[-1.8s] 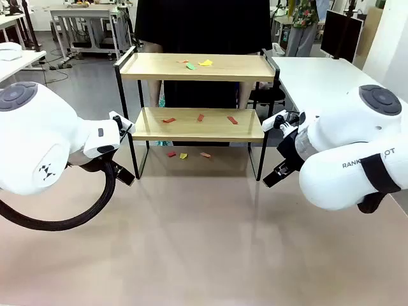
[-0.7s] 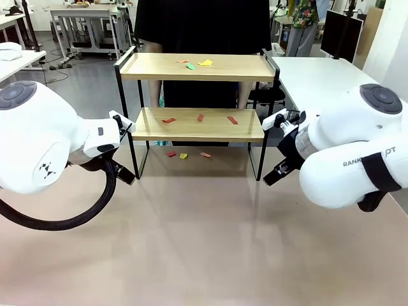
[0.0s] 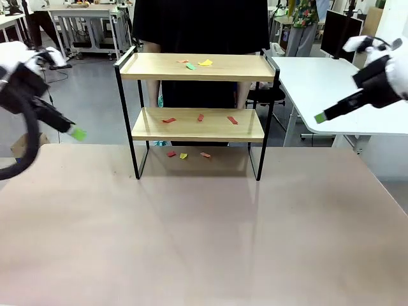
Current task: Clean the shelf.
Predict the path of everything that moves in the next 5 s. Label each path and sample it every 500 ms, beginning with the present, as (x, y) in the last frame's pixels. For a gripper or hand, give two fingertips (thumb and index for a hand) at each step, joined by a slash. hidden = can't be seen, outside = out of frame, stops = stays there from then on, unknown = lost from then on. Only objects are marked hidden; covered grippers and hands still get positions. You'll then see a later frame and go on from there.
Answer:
turquoise microfiber duster: (162, 120) (162, 120) (162, 120) (162, 120) (162, 120) (162, 120) (162, 120) (162, 120) (146, 109) (125, 90) (96, 51)
hand on the left: outside outside outside outside outside outside outside outside outside (125, 82)/(117, 88) (92, 39)/(87, 45)
robot's left gripper: (83, 140)/(74, 129) (61, 144)/(66, 128) (61, 145)/(65, 129) (64, 125)/(67, 114) (53, 120)/(62, 108) (64, 117)/(72, 103) stops
robot's right gripper: (337, 111)/(316, 120) (358, 128)/(351, 140) (354, 129)/(347, 140) (370, 115)/(365, 125) (371, 116)/(370, 126) (373, 109)/(371, 118) (376, 103)/(374, 112) stops

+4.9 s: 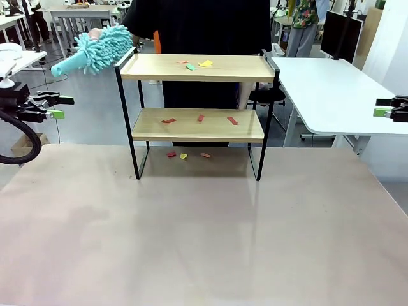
turquoise microfiber duster: (97, 51) (91, 49) (87, 47) (88, 46) (92, 45) (95, 45) stops
hand on the left: (93, 40)/(89, 46) (87, 37)/(82, 44) (83, 34)/(77, 42) (85, 34)/(79, 41) (89, 33)/(83, 41) (91, 32)/(85, 40) (92, 32)/(86, 39) stops
robot's left gripper: (64, 117)/(73, 103) (64, 117)/(73, 103) (64, 117)/(73, 103) (64, 117)/(73, 103) (47, 92)/(55, 80) (9, 37)/(5, 30) (19, 22)/outside (45, 28)/(18, 24) (53, 33)/(26, 26) (80, 57)/(48, 47) (83, 68)/(51, 58)

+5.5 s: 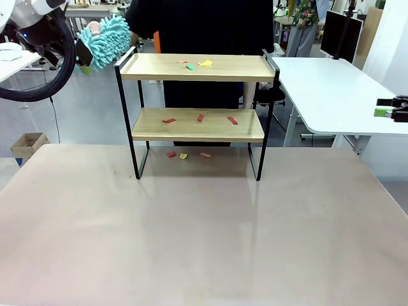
turquoise microfiber duster: (98, 45) (98, 46) (98, 48) (98, 50) (98, 52) (93, 55) (68, 82) (39, 140) (45, 191) (48, 202) (48, 202)
robot's left gripper: (78, 73)/(71, 71) (76, 72)/(75, 72) (74, 72)/(69, 71) (73, 72)/(68, 71) (74, 73)/(70, 72) (73, 73)/(69, 73) (14, 89)/(10, 87) outside outside outside outside

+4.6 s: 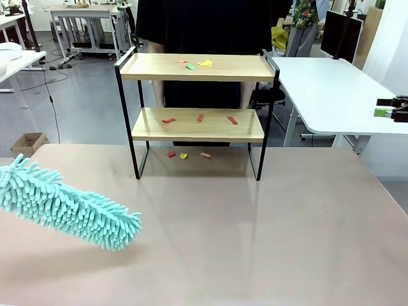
turquoise microfiber duster: (48, 202) (48, 202) (48, 202) (48, 202) (48, 202) (55, 188) (81, 156) (171, 63) (210, 34) (250, 6) (269, 0)
hand on the right: outside outside outside (163, 43)/(163, 51) (164, 46)/(163, 54) (163, 46)/(163, 54) (165, 44)/(164, 52) (171, 37)/(171, 43) outside outside outside
robot's left gripper: outside outside outside outside outside outside outside (55, 8)/(57, 8) outside outside outside

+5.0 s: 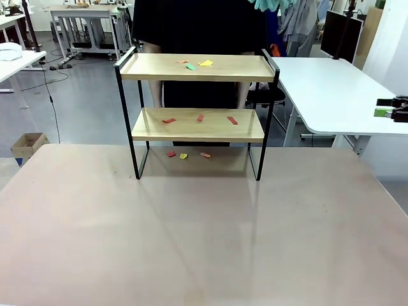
turquoise microfiber duster: (269, 0) (264, 12) (260, 25) (258, 40) (258, 50) (244, 50) (193, 43) (167, 40) (142, 37) (121, 35) (128, 10)
yellow paper scrap: (205, 63) (205, 63) (205, 63) (205, 63) (205, 63) (205, 63) hidden hidden hidden (134, 169) (135, 169)
green paper scrap: (191, 66) (191, 66) (191, 66) (191, 66) (191, 66) (191, 66) hidden hidden hidden (146, 190) (146, 190)
salmon pink paper scrap: (183, 62) (183, 62) (183, 62) (183, 62) (183, 62) (183, 62) (178, 62) (151, 92) (124, 122) (102, 146) (102, 146)
robot's left gripper: outside (261, 5)/(253, 6) (269, 40)/(262, 41) (270, 59)/(264, 61) (268, 69)/(262, 70) (253, 69)/(247, 70) (199, 62)/(194, 63) (140, 63)/(134, 63) (113, 40)/(107, 39) (116, 50)/(110, 49) (109, 15)/(103, 14)

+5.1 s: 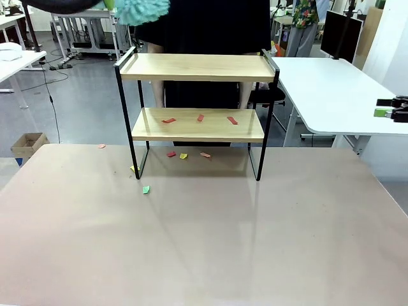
turquoise microfiber duster: (129, 3) (140, 13) (126, 62) (111, 111) (91, 152) (90, 168) (90, 177) stops
robot's left gripper: (110, 8)/(104, 8) (80, 12)/(76, 12) (37, 37)/(36, 35) (37, 86)/(38, 84) outside/(2, 117) (3, 142)/(6, 139) stops

